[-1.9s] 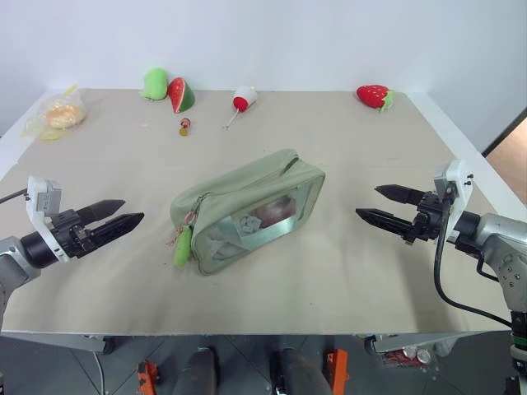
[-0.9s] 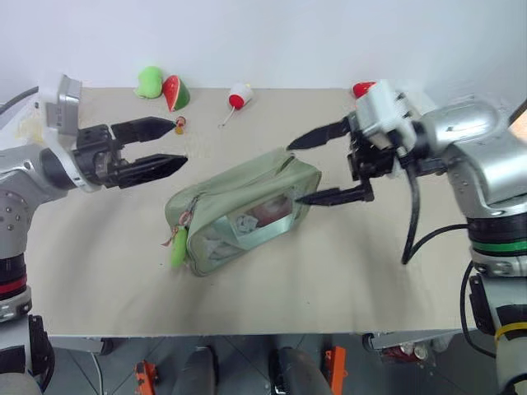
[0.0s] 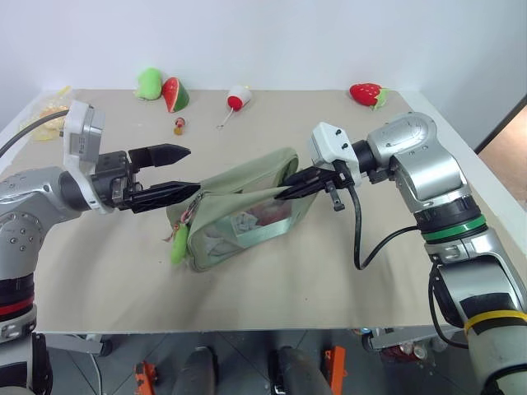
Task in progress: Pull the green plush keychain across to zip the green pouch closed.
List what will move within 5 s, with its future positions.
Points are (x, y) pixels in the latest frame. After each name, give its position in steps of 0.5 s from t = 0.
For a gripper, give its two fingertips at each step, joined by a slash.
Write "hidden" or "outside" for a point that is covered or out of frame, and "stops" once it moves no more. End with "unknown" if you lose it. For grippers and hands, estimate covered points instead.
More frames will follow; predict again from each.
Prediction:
green pouch with clear window: (243, 209) (254, 193) (263, 165) (254, 187) (255, 192) (251, 192) (249, 192) stops
green plush keychain: (179, 243) (184, 207) (184, 153) (174, 194) (175, 202) (171, 204) (170, 204) (168, 202) (169, 200) (169, 197) (170, 193)
left gripper: (191, 151)/(201, 186) (187, 170)/(198, 198) (179, 165)/(193, 193) (171, 158)/(187, 185) (173, 159)/(187, 186) (190, 155)/(203, 185) (198, 157)/(209, 186) (175, 146)/(192, 169) (174, 165)/(186, 181) (172, 184)/(179, 193) (171, 195)/(175, 198)
right gripper: (280, 184)/(274, 197) (289, 158)/(282, 170) (295, 136)/(286, 149) (278, 145)/(275, 169) (323, 133)/(319, 159) (338, 160)/(332, 183) (318, 171)/(309, 196) (316, 174)/(308, 184) stops

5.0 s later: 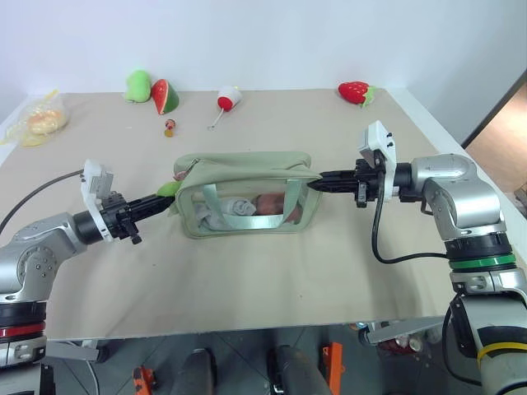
green plush keychain: (170, 193) (175, 128) (245, 147) (219, 205) (199, 203) (199, 203) (199, 203) (200, 204) (201, 209) (200, 206) (200, 204)
left gripper: (171, 195)/(175, 198) (171, 124)/(176, 129) (233, 144)/(236, 152) (231, 140)/(244, 167) (203, 131)/(216, 157) (174, 160)/(188, 183) (162, 181)/(174, 201) (172, 188)/(183, 211) (181, 195)/(196, 222) (166, 195)/(179, 216) (168, 200)/(181, 220)

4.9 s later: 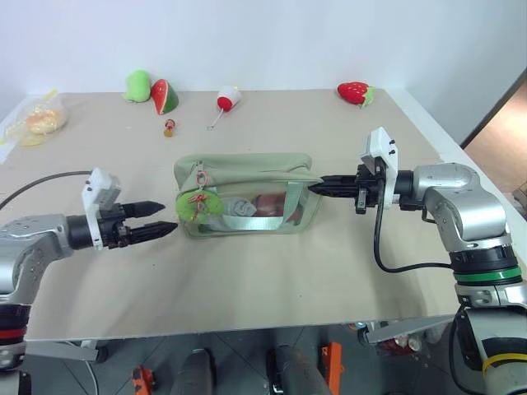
green plush keychain: (199, 205) (205, 199) (203, 202) (201, 202) (199, 200) (200, 200) (204, 200) (207, 200) (206, 201) (211, 193) (213, 193)
left gripper: (166, 206)/(179, 225) (179, 179)/(193, 199) (185, 186)/(192, 197) (188, 189)/(191, 195) (186, 188)/(189, 194) (188, 188)/(191, 194) (192, 188)/(195, 193) (196, 187)/(199, 192) stops
right gripper: (316, 179)/(307, 188) (315, 178)/(306, 188) (315, 178)/(306, 188) (315, 174)/(305, 190) (316, 142)/(306, 167) (277, 145)/(275, 177) (251, 165)/(247, 197) (224, 186)/(219, 216) (221, 190)/(217, 202) (227, 182)/(223, 192) (232, 172)/(228, 187)

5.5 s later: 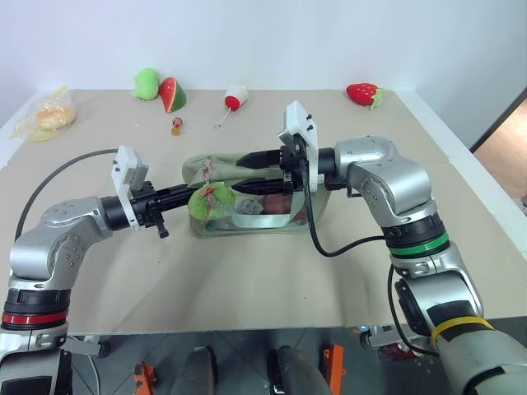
green plush keychain: (211, 202) (211, 202) (211, 200) (209, 200) (210, 184) (233, 153) (255, 144) (275, 142) (291, 141) (313, 170) (335, 200)
right gripper: (236, 163)/(231, 187) (229, 180)/(228, 206) (227, 182)/(225, 207) (224, 185)/(222, 199) (228, 172)/(224, 181) (245, 130)/(241, 140) (265, 118)/(262, 128) (286, 115)/(283, 125) (305, 115)/(302, 125) (323, 155)/(321, 163) (342, 195)/(340, 201)

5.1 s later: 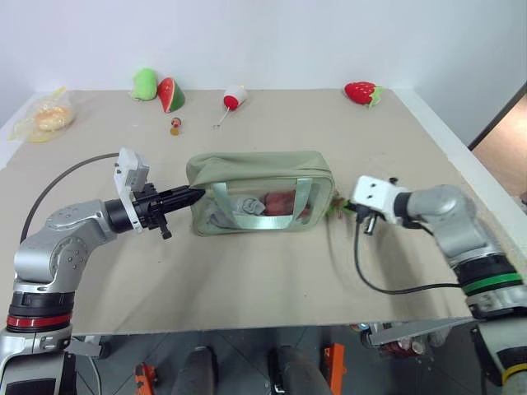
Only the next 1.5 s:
left gripper: (203, 189)/(205, 193) (202, 190)/(204, 194) (190, 186)/(201, 198) (171, 183)/(189, 201)
right gripper: (346, 203)/(343, 208) (336, 206)/(330, 213) (350, 186)/(339, 203) (366, 173)/(351, 197)

